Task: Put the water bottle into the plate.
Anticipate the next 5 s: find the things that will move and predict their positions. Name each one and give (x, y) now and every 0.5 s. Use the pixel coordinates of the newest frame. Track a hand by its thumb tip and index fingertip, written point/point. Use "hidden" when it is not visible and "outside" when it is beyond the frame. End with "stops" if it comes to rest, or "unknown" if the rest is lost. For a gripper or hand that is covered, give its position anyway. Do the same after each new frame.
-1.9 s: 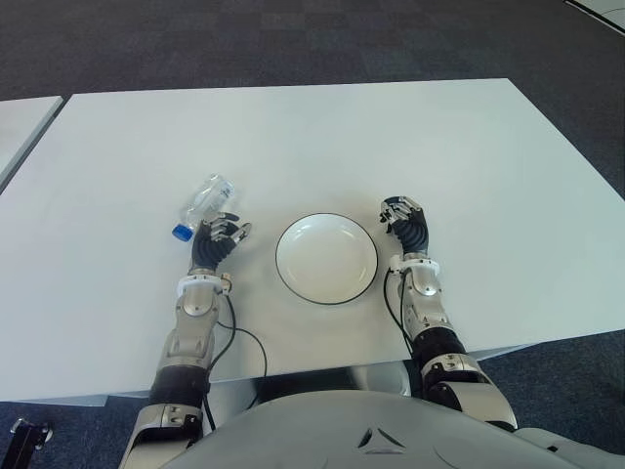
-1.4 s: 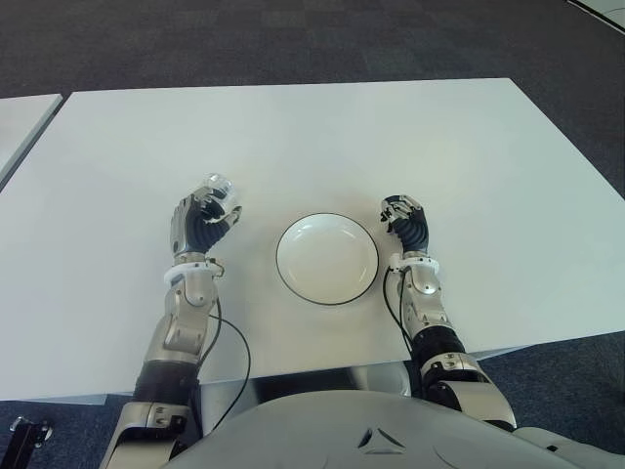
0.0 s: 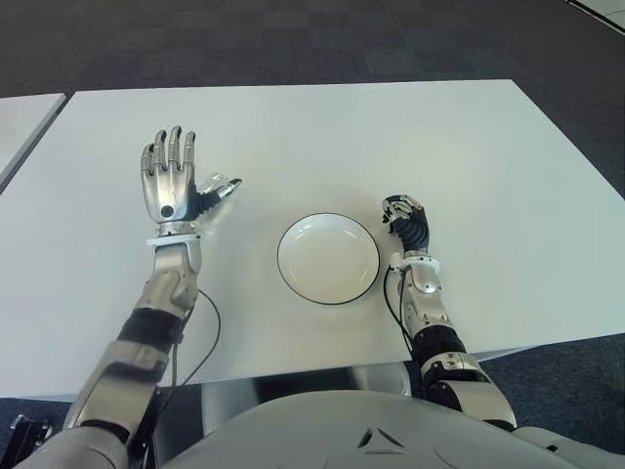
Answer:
clear water bottle with blue cap: (203, 206) (205, 205) (206, 203) (207, 201) (210, 201) (212, 204) (214, 204) (215, 203) (217, 201) (229, 192) (246, 184)
left robot hand: (240, 181)/(191, 133) (240, 192)/(200, 153) (240, 203)/(208, 173) (240, 203)/(212, 174) (240, 207)/(215, 179) (236, 216)/(214, 186) (237, 218)/(216, 187) (238, 216)/(215, 187) (241, 214)/(218, 184) (257, 206)/(234, 171) (275, 202)/(252, 158)

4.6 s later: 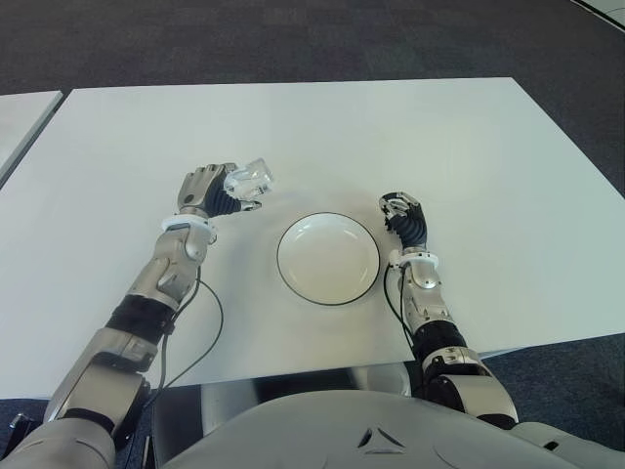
clear water bottle with blue cap: (231, 190) (250, 183) (274, 189) (302, 219) (316, 241) (321, 246) (320, 238) (320, 236) (320, 237) (321, 241) (321, 244)
white plate with dark rim: (327, 259) (327, 259) (327, 259) (327, 259) (327, 259) (327, 255) (326, 246) (325, 240) stops
left robot hand: (260, 204)/(237, 168) (279, 201)/(256, 155) (302, 209)/(285, 158) (323, 242)/(316, 190) (330, 263)/(329, 216) (331, 268)/(332, 224) (332, 260)/(331, 217) (333, 257)/(334, 212) (337, 260)/(343, 206) (344, 267)/(348, 208) (343, 270)/(348, 212)

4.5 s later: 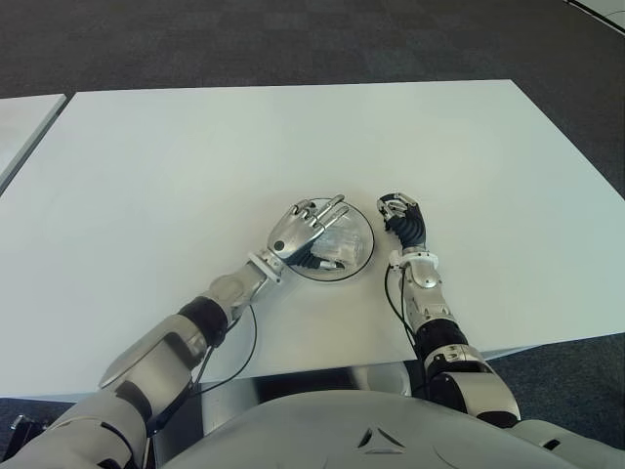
left robot hand: (344, 267)/(348, 208) (343, 270)/(348, 212) (343, 275)/(348, 219) (334, 276)/(334, 223) (327, 266)/(322, 214) (307, 243)/(284, 189) (282, 217)/(238, 162) (259, 206)/(207, 158) (237, 217)/(198, 189) (239, 226)/(224, 210) (243, 226)/(236, 220)

